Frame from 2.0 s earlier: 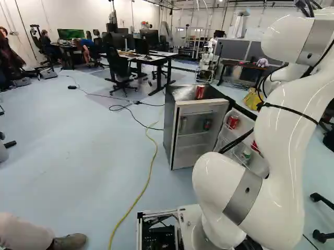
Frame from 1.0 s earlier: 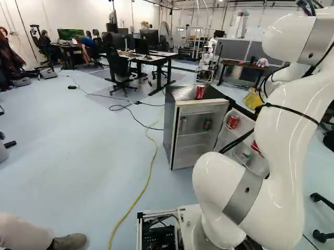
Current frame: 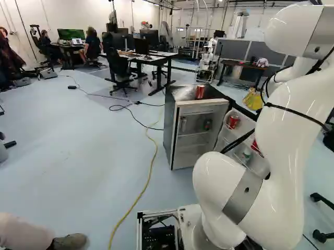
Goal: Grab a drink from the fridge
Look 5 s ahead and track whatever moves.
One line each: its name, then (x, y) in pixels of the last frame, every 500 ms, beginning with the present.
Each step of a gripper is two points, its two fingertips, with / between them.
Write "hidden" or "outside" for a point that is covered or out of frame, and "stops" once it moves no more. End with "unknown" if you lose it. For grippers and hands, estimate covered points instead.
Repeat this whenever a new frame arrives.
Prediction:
mini fridge door: (245, 145) (242, 145) (239, 145) (235, 146) (230, 146) (226, 147) (220, 148) (214, 148) (210, 148) (206, 147) (203, 146)
robot's right gripper: (258, 119)/(280, 133) (258, 121)/(280, 135) (256, 123)/(279, 138) (252, 124)/(275, 139) (247, 125)/(270, 139) (242, 125)/(265, 139) (235, 126)/(259, 140) (229, 126)/(252, 140) (221, 126)/(244, 138) (213, 125)/(235, 135) (205, 123)/(227, 132)

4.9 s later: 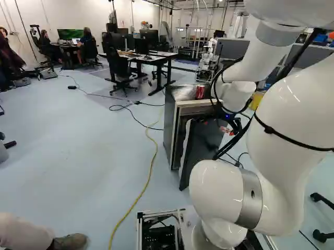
mini fridge door: (203, 147) (202, 144) (201, 141) (201, 139) (201, 136) stops
robot's right gripper: (207, 123)/(229, 133) (200, 121)/(222, 129) (196, 118)/(216, 125) (192, 115)/(211, 122) (189, 113)/(208, 119) (187, 112)/(206, 118) (187, 113)/(206, 118) (187, 115)/(207, 121) (189, 111)/(209, 117) (191, 103)/(212, 108) (194, 93)/(216, 98)

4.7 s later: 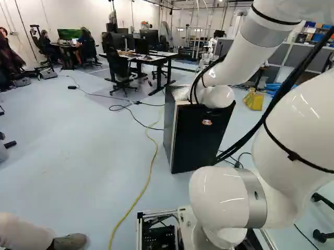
robot's right gripper: (192, 99)/(213, 104) (195, 89)/(217, 94) (195, 88)/(215, 92) (194, 90)/(213, 94) (192, 87)/(211, 90) (192, 87)/(211, 89) (192, 90)/(210, 92) (191, 88)/(209, 91) (195, 88)/(205, 90) (197, 88)/(203, 88) (198, 83)/(204, 84)

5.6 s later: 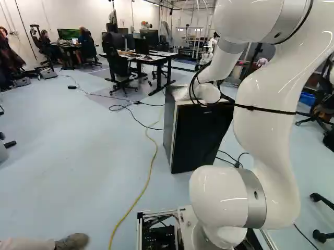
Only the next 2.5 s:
robot's right gripper: (198, 81)/(204, 82) (195, 83)/(202, 83) (191, 86)/(198, 87) (185, 93)/(193, 94) (182, 101)/(189, 101) (180, 107)/(188, 107)

